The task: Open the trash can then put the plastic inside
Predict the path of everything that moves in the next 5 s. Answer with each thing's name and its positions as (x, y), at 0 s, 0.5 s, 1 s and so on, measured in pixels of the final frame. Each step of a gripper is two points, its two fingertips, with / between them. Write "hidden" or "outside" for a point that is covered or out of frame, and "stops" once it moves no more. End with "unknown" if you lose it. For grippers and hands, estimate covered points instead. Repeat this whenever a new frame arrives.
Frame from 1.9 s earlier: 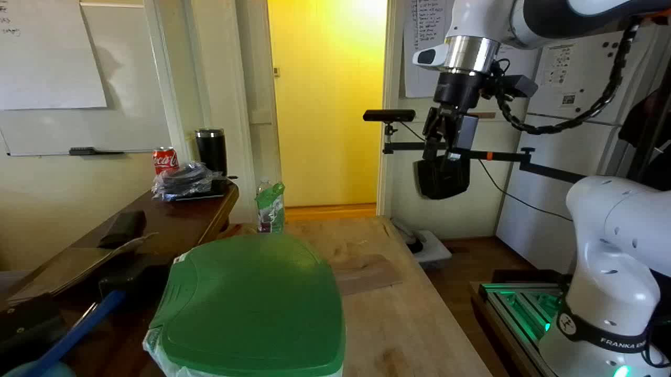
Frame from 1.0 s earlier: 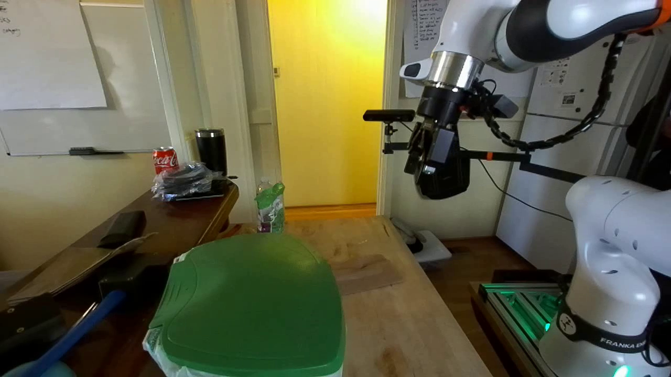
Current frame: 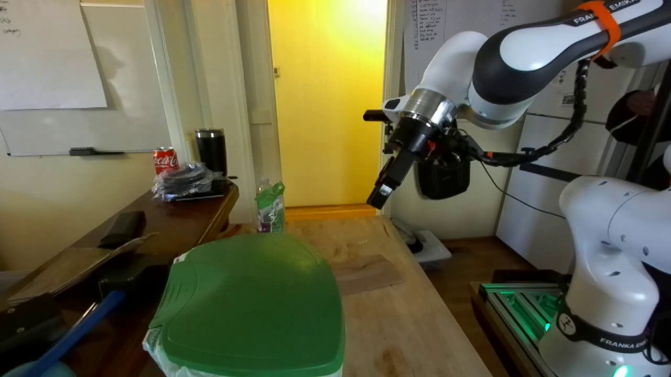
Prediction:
green trash can lid: (252, 304) (252, 304) (252, 304) (252, 304) (252, 304) (250, 304) (245, 305) (231, 307) (240, 308) stops
white trash can with liner: (250, 325) (250, 325) (250, 325) (250, 325) (250, 325) (248, 325) (243, 325) (230, 326) (238, 327) stops
gripper: (370, 206)/(375, 209) (369, 215)/(371, 214) (363, 243)/(358, 234) (352, 264)/(342, 246) (346, 285)/(331, 268) (332, 289)/(319, 268) (327, 295)/(315, 274) (326, 288)/(317, 266) (331, 294)/(317, 274) (333, 296)/(317, 274) (336, 292)/(317, 268)

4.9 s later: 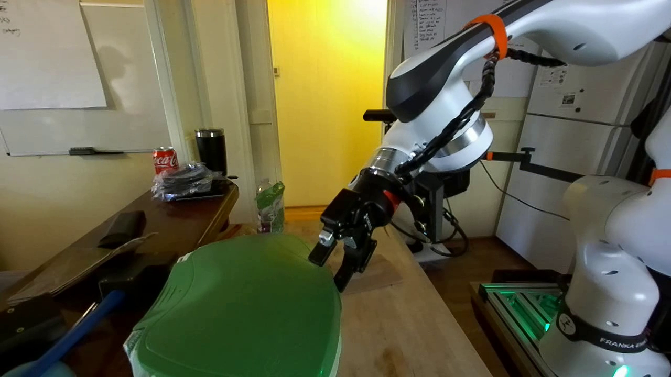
green trash can lid: (240, 309) (244, 307) (245, 300) (244, 289) (236, 279) (225, 269) (214, 259) (185, 254) (161, 250) (153, 246) (141, 243)
gripper: (336, 291)/(317, 267) (341, 295)/(320, 271) (341, 276)/(322, 245) (337, 252)/(326, 219) (324, 227)/(321, 194) (303, 213)/(306, 181) (274, 208)/(279, 178) (238, 203)/(240, 177) (204, 197)/(206, 173) (189, 179)/(193, 156) (168, 170)/(168, 147)

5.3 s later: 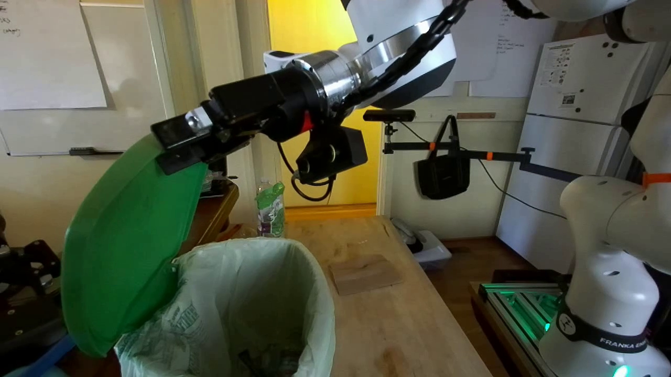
gripper: (160, 167)/(159, 144) (148, 152)/(148, 125) (149, 158)/(147, 135) (181, 165)/(177, 151) (209, 154)/(217, 139) (261, 157)/(277, 147) (305, 176)/(318, 177) (330, 207)/(330, 214) (355, 206)/(348, 212) (357, 223)/(347, 232) (339, 241)/(324, 255)

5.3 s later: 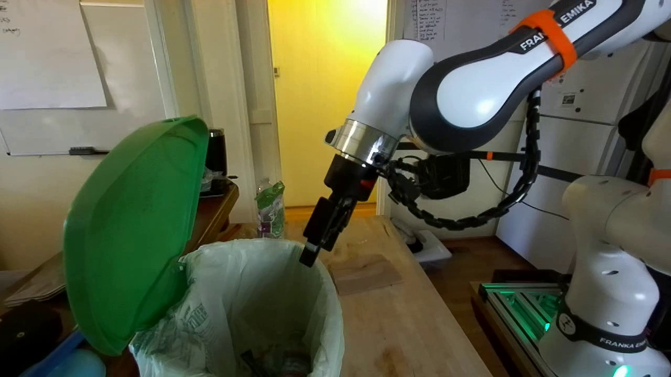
green trash can lid: (134, 235) (141, 241) (221, 250) (344, 244) (358, 227) (371, 212) stops
white trash can with liner: (242, 325) (248, 327) (300, 330) (351, 320) (358, 310) (365, 299) stops
gripper: (325, 250)/(307, 264) (310, 267)/(296, 281) (318, 279)/(314, 285) (329, 270)/(328, 273) (332, 256)/(332, 258) (325, 240)/(329, 249) (320, 223)/(330, 242) (330, 195)/(340, 207) (362, 197)/(366, 204) (379, 216)/(377, 222) (378, 215)/(376, 222)

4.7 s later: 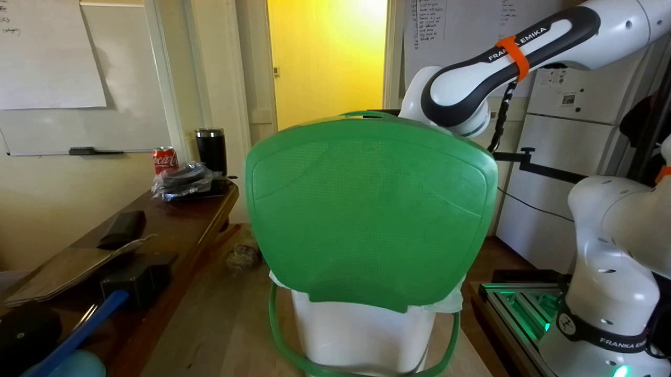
gripper: (378, 214)/(376, 221) (381, 220)/(378, 229) (385, 238)/(384, 252) (378, 248)/(377, 265) (373, 265)/(373, 273) (369, 263)/(369, 263) (366, 247)/(366, 247) (364, 249)/(364, 249) (360, 253)/(360, 254) (359, 251)/(358, 261) (359, 252)/(358, 268)

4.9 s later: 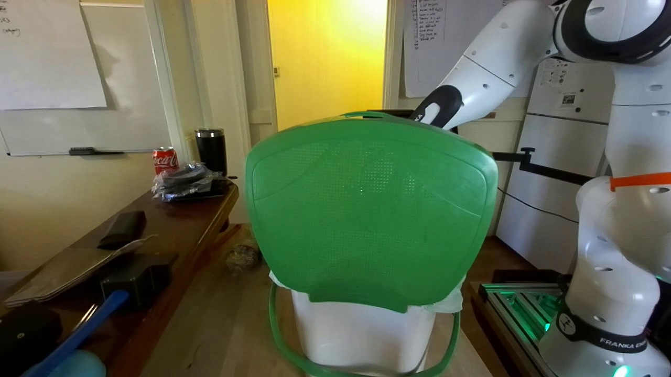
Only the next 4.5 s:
gripper: (359, 250)/(358, 266) (358, 257)/(357, 269) (359, 252)/(358, 254) (359, 252)/(359, 252) (354, 263)/(354, 264) (351, 251)/(351, 252) (348, 226)/(348, 226) (355, 209)/(355, 210) (364, 208)/(364, 208) (370, 215)/(370, 216)

